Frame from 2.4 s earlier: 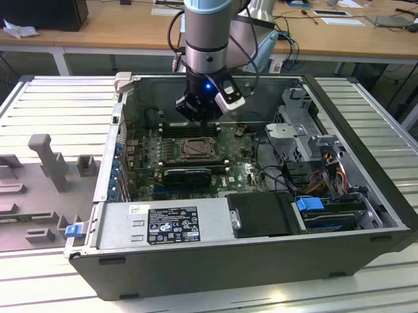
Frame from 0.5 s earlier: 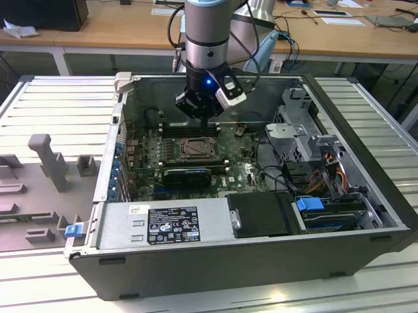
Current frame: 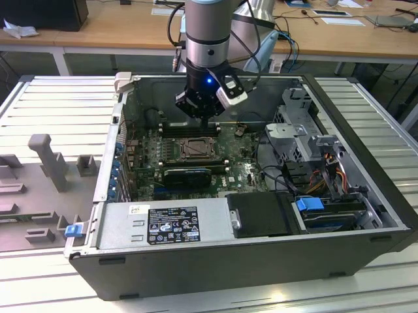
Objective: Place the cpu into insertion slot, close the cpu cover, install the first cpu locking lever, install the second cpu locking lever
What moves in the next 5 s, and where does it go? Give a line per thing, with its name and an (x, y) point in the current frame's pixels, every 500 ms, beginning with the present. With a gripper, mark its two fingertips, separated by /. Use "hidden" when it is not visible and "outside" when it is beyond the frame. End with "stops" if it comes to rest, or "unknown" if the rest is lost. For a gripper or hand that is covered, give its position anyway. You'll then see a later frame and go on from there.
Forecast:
gripper: (204, 129)/(204, 129) (204, 131)/(204, 131) (205, 133)/(204, 133) (205, 133)/(205, 133) (205, 135)/(205, 135) (205, 139)/(204, 139) (203, 141)/(203, 141) (203, 146)/(203, 146) (202, 149)/(201, 149) (195, 151)/(194, 151) (192, 154)/(192, 154)

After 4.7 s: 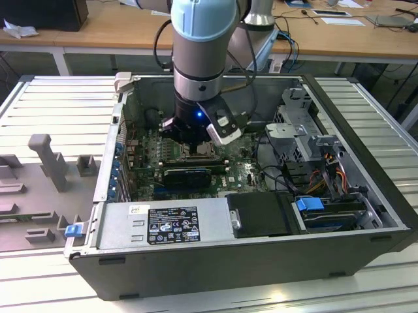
gripper: (193, 152)/(193, 152) (191, 155)/(191, 155) (189, 157)/(189, 157) (185, 158)/(185, 158) (184, 159)/(184, 159) (182, 161)/(182, 161) (180, 161)/(180, 161) (180, 160)/(179, 160) (179, 158)/(179, 159) (179, 152)/(179, 152) (179, 145)/(178, 145)

